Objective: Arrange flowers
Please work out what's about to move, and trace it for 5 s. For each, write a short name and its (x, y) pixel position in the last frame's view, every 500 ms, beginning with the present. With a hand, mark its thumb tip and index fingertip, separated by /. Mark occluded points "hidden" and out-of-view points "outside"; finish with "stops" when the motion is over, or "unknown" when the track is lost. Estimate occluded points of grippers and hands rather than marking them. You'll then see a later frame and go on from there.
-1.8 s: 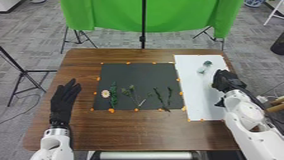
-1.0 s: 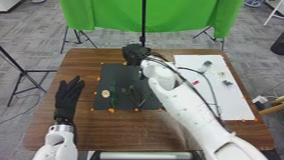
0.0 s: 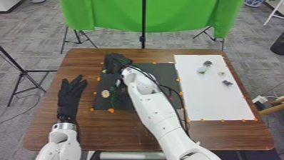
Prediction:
yellow flower head: (106, 71) (107, 72) (108, 73) (117, 72) (114, 73) (111, 73) (112, 73) (116, 76) (118, 78) stops
right robot hand: (107, 73)/(106, 68) (108, 74)/(106, 69) (109, 75)/(106, 70) (119, 74)/(115, 70) (116, 75)/(113, 70) (113, 75)/(110, 70) (113, 74)/(111, 69) (115, 74)/(111, 67) (122, 54)/(122, 44) (213, 56)/(223, 44) (217, 79)/(226, 71)

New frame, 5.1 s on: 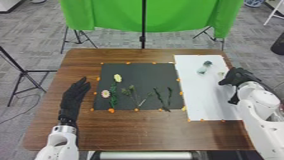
dark purple flower head: (227, 83) (226, 83) (207, 64) hidden hidden hidden (128, 87) stops
right robot hand: (218, 84)/(227, 76) (224, 85)/(226, 80) (207, 67)/(209, 63) (131, 62)/(130, 56) (120, 82)/(116, 77) (125, 83)/(122, 78) (129, 87)/(124, 79) (132, 72)/(130, 62) (187, 55)/(192, 48) (198, 72)/(202, 65) (201, 75)/(203, 70)

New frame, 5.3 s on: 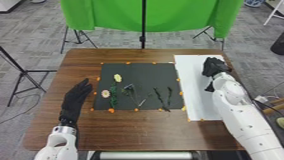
pale blue flower head: hidden hidden hidden hidden hidden hidden (158, 68) (150, 79) (144, 86) (143, 90) (143, 92)
right robot hand: (203, 74)/(205, 70) (195, 72)/(199, 65) (188, 69)/(192, 61) (183, 67)/(188, 59) (192, 70)/(196, 63) (201, 73)/(203, 68) (174, 72)/(173, 66) (152, 82)/(149, 76) (145, 90)/(142, 83) (142, 92)/(142, 82) (161, 70)/(166, 60)

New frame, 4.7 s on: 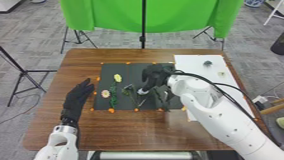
cream white flower head: (221, 74) hidden (221, 74) (221, 74) hidden (172, 75) (165, 81) hidden (164, 88) stops
right robot hand: (141, 92)/(143, 80) (174, 56)/(182, 46) (212, 69)/(221, 62) (222, 76)/(222, 72) (204, 65)/(205, 61) (172, 76)/(171, 71) (165, 82)/(164, 77) (160, 87)/(161, 80) (167, 83)/(171, 75) (192, 73)/(198, 66) (199, 72)/(204, 65)

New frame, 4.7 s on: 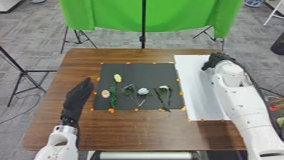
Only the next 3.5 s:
dark teal flower head: hidden hidden hidden (184, 83) (174, 93) stops
right robot hand: (202, 69)/(209, 63) (196, 73)/(201, 67) (191, 77)/(194, 72) (183, 84)/(185, 79) (173, 95)/(176, 89) (175, 96)/(178, 89) (194, 71)/(193, 61) (210, 91)/(207, 83)

